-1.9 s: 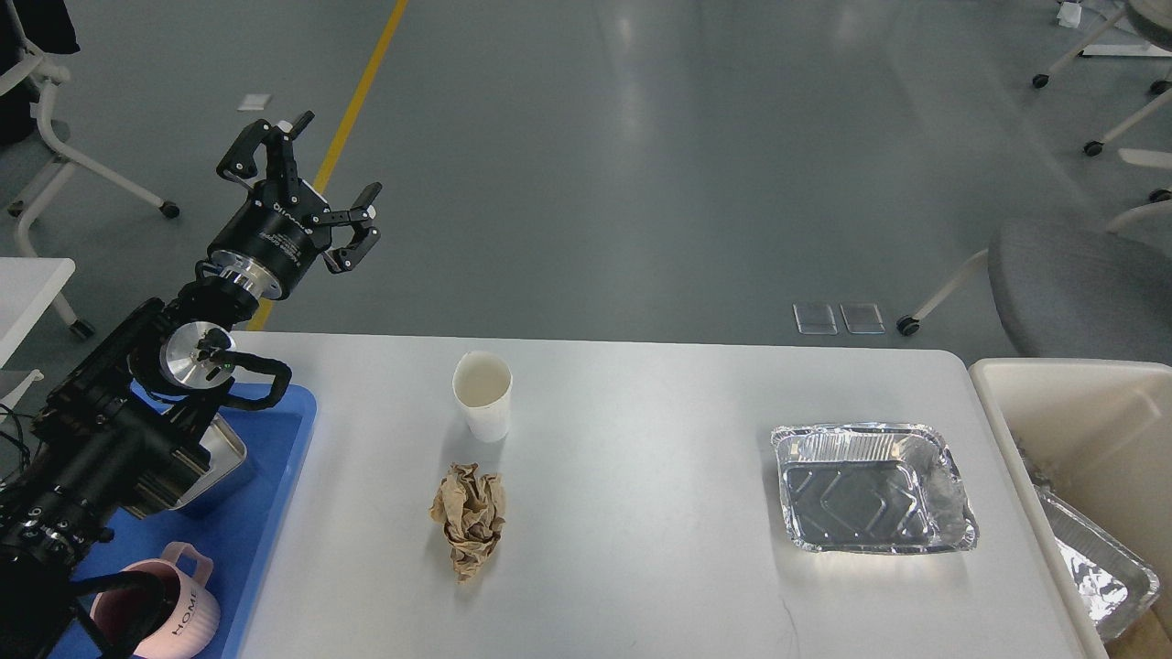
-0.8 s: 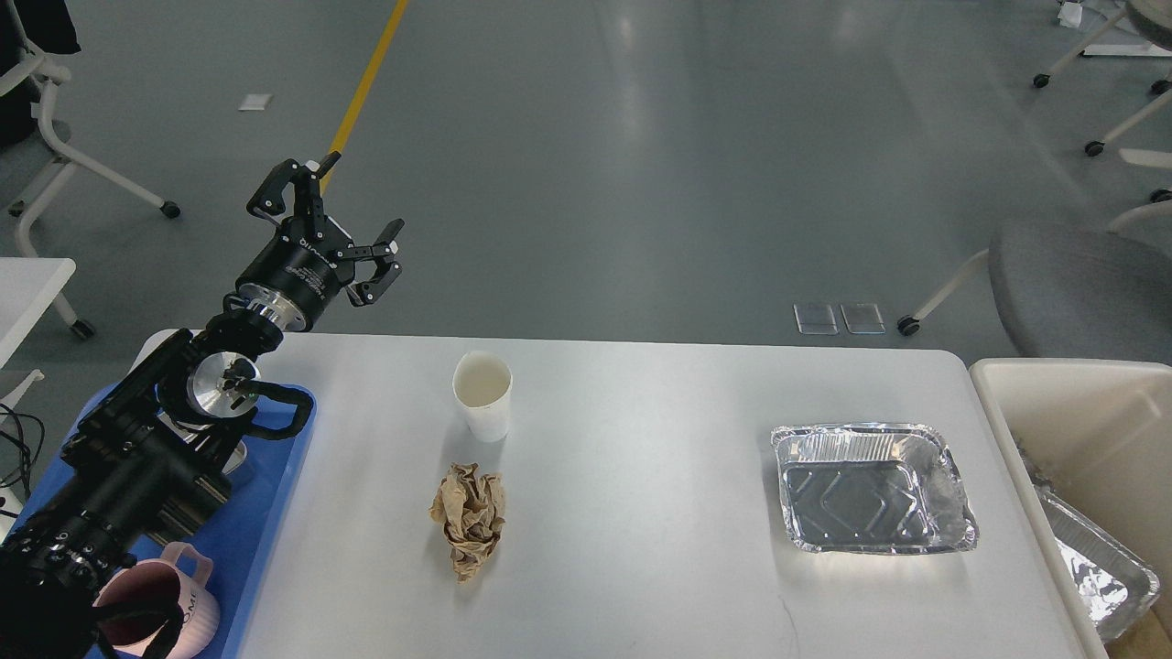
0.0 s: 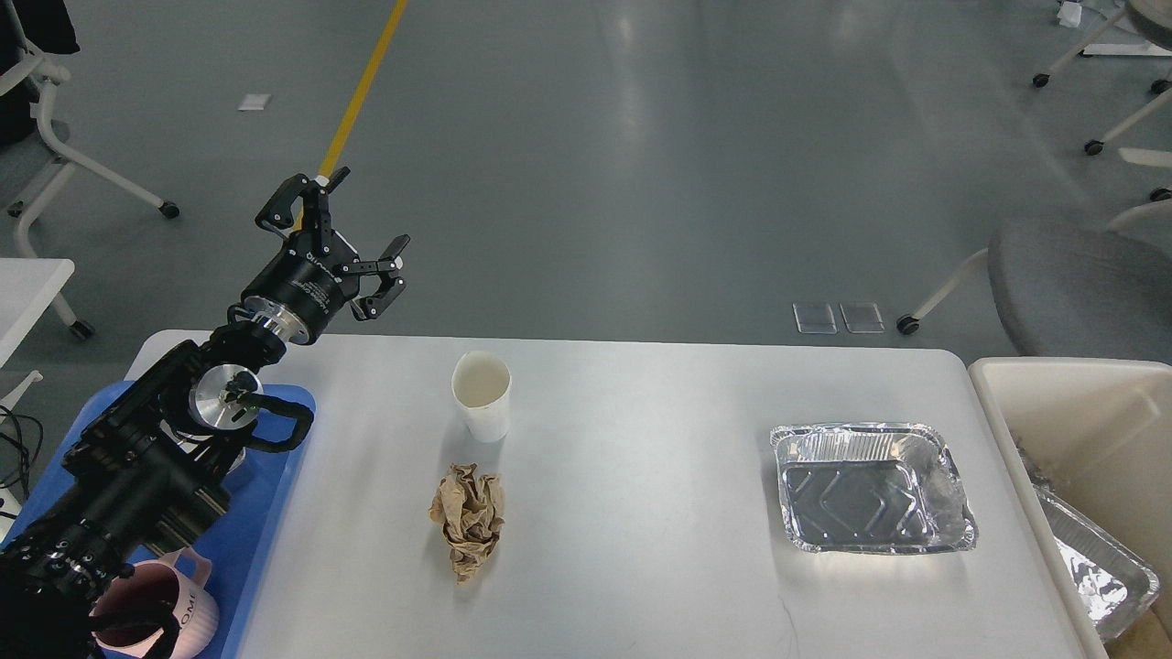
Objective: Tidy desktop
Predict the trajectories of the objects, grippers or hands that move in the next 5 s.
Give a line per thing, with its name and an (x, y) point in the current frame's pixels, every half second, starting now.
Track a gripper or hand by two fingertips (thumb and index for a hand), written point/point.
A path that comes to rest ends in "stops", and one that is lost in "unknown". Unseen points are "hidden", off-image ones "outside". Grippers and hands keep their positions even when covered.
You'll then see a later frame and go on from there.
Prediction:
robot's left gripper: (352, 173)/(405, 234) (345, 185)/(397, 245) (352, 188)/(404, 248) (360, 189)/(411, 249) (367, 182)/(419, 243) (380, 188)/(428, 251) (384, 189)/(432, 252) (380, 196)/(428, 258) (375, 195)/(423, 257) (364, 205)/(411, 266) (361, 210)/(409, 272)
robot's right gripper: outside (1143, 374)/outside outside outside (1108, 166)/(1135, 247) (1097, 86)/(1109, 167) (1090, 234)/(1153, 290) (970, 380)/(1037, 413) (920, 439)/(988, 465) (885, 470)/(955, 474) (893, 471)/(962, 457)

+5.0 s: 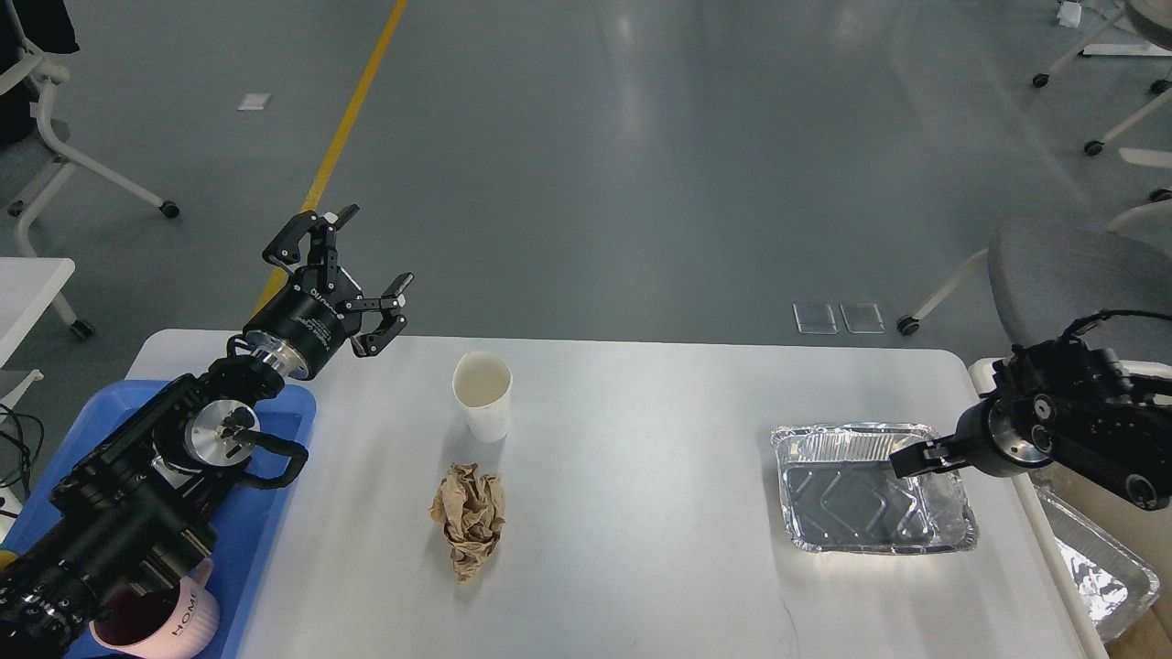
aluminum foil tray: (872, 489) (872, 489) (872, 489) (872, 489) (872, 489) (879, 493) (882, 487) (858, 477) (848, 470) (855, 455) (831, 416)
robot's left gripper: (361, 210)/(409, 272) (359, 209)/(407, 270) (357, 208)/(406, 270) (357, 208)/(405, 269) (352, 206)/(401, 267) (347, 204)/(397, 266) (344, 203)/(394, 264) (339, 201)/(389, 263) (327, 199)/(377, 261) (326, 211)/(376, 273) (324, 217)/(373, 278)
robot's right gripper: (894, 470)/(963, 456) (900, 472)/(969, 460) (922, 497)/(974, 487) (921, 502)/(970, 490) (912, 490)/(957, 478) (945, 499)/(945, 499) (942, 505)/(942, 505) (924, 473)/(924, 473) (910, 483)/(910, 483) (920, 472)/(920, 472) (891, 428)/(891, 428)

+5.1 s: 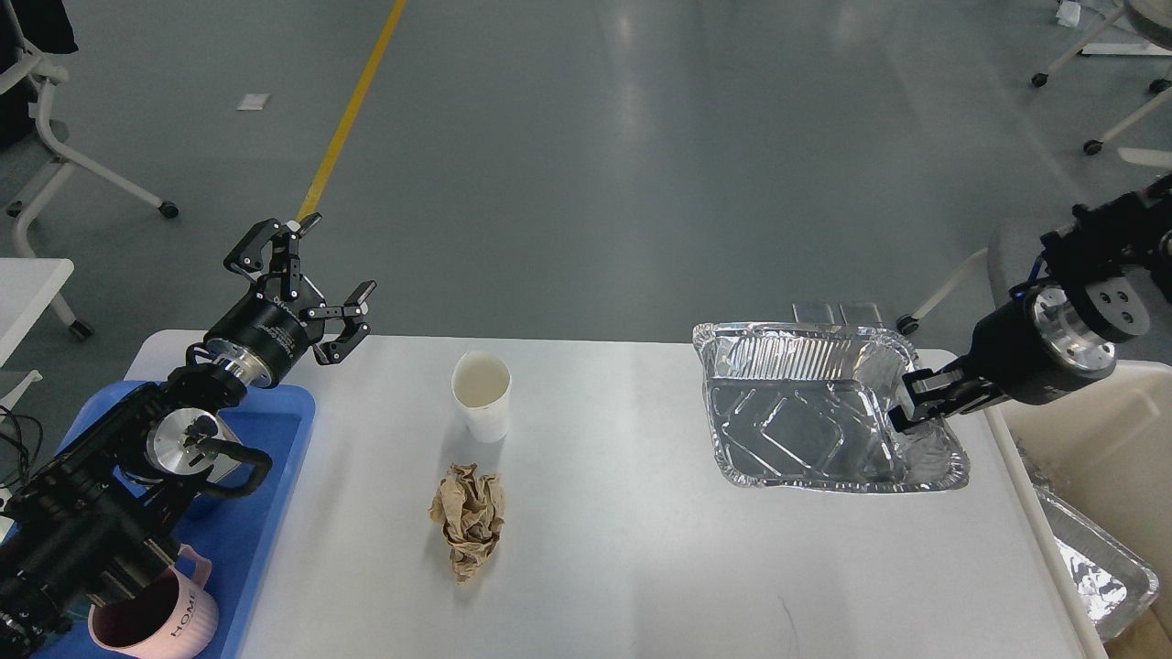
aluminum foil tray: (824, 408) (762, 404) (718, 386) (721, 399) (723, 411) (724, 419) (725, 425) (726, 431) (729, 436) (736, 447) (737, 449)
robot's left gripper: (323, 219)/(370, 280) (319, 242)/(351, 305) (302, 245)/(321, 307) (323, 254)/(309, 307) (317, 270)/(286, 313) (292, 282)/(247, 304) (131, 261)/(69, 272) (69, 191)/(8, 199) (278, 243)/(219, 241) (419, 317)/(366, 311) (471, 366)/(422, 355)
robot's right gripper: (884, 418)/(884, 418) (816, 423)/(816, 423) (775, 421)/(775, 421) (789, 415)/(789, 415) (791, 422)/(791, 422) (789, 428)/(789, 428) (791, 438)/(791, 438) (793, 437)/(793, 437) (796, 443)/(796, 443) (800, 455)/(800, 455) (801, 462)/(801, 462)

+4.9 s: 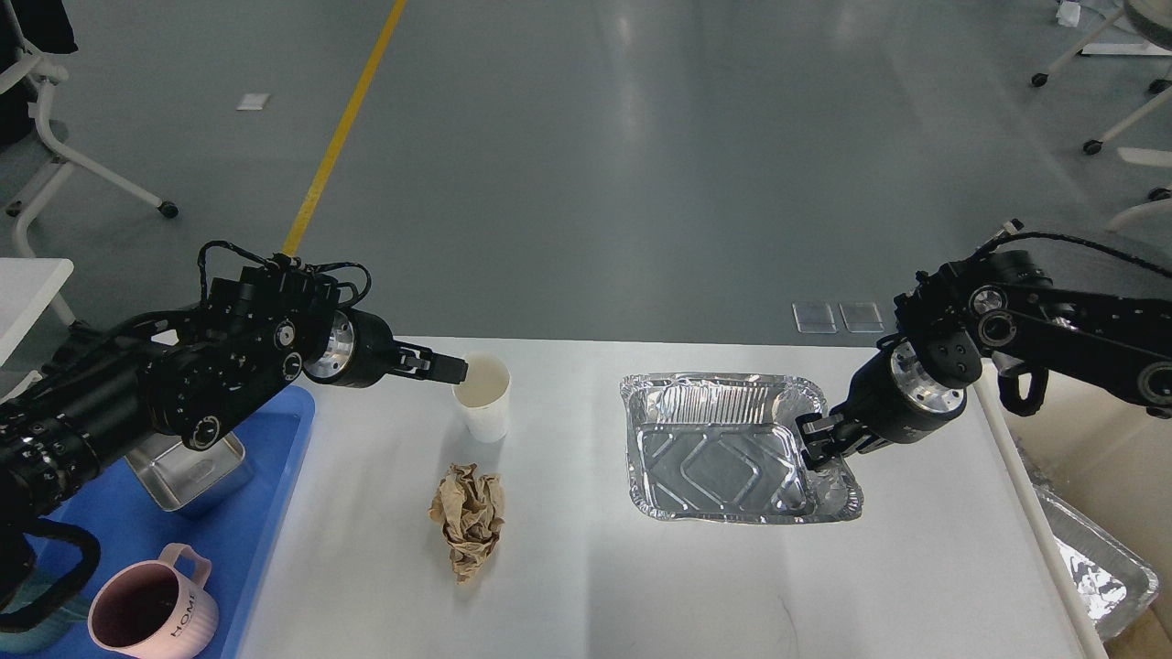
white paper cup: (483, 395) (483, 396) (484, 403) (504, 411) (479, 292) (479, 108) (644, 113) (713, 311) (742, 383) (753, 406) (762, 421)
robot's left gripper: (468, 367)/(417, 355) (468, 387)/(436, 380) (460, 398)/(459, 397) (489, 405)/(489, 405) (470, 293)/(469, 293) (462, 81)/(460, 82) (634, 97)/(632, 97) (703, 301)/(700, 300) (723, 374)/(716, 371) (742, 398)/(724, 388) (799, 365)/(730, 333)

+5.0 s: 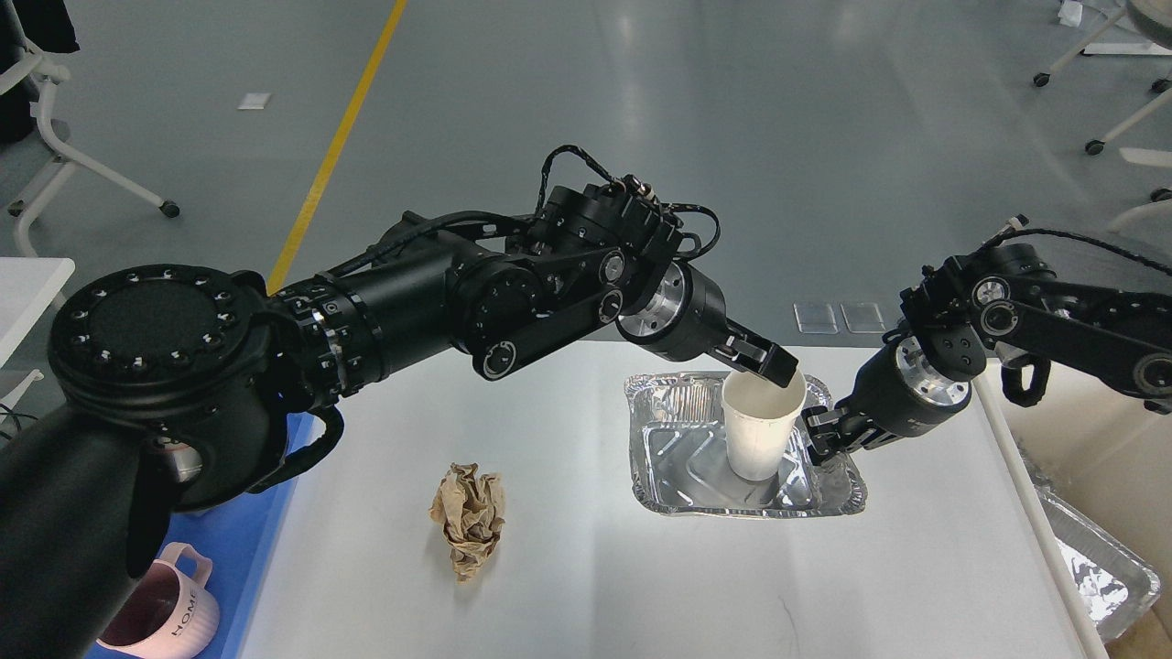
robot's left gripper: (798, 369)/(730, 337) (674, 307)/(616, 284) (420, 313)/(369, 291) (173, 213)/(108, 206) (26, 151)/outside outside (19, 281)/outside (109, 321)/(40, 324) (315, 446)/(263, 430) (461, 489)/(416, 465) (511, 534)/(476, 515)

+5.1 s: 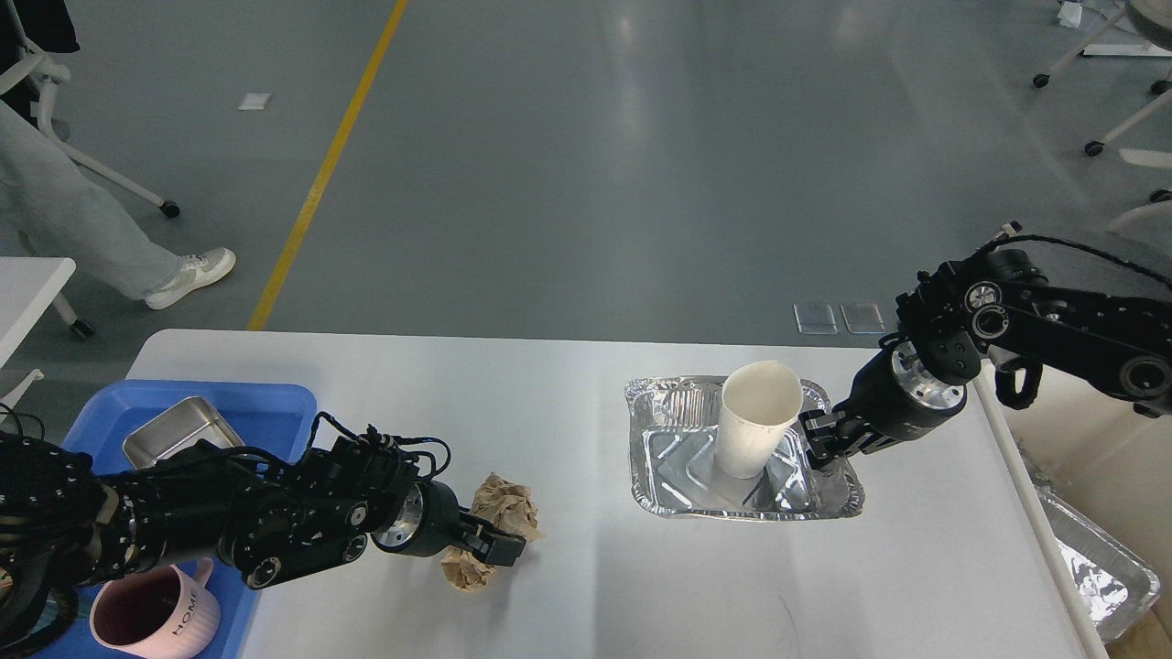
white paper cup: (758, 417) (761, 416) (760, 415) (756, 413) (754, 412) (749, 410) (749, 408) (765, 403) (773, 400) (790, 393) (793, 390)
crumpled brown paper: (491, 533) (483, 529) (398, 476) (325, 374) (398, 293) (596, 397) (653, 418) (687, 428) (689, 428) (701, 444) (707, 443)
human hand: outside (55, 43)/(60, 55) (114, 32)/(117, 48) (104, 17)/(103, 31) (64, 4)/(60, 13) outside outside outside outside outside outside
robot's left gripper: (516, 536)/(496, 524) (502, 543)/(502, 543) (422, 478)/(422, 478) (301, 353)/(301, 353) (455, 295)/(455, 295) (620, 403)/(620, 403) (675, 420)/(675, 420) (714, 433)/(696, 429) (729, 429)/(675, 418) (735, 428)/(671, 415) (721, 398)/(658, 393)

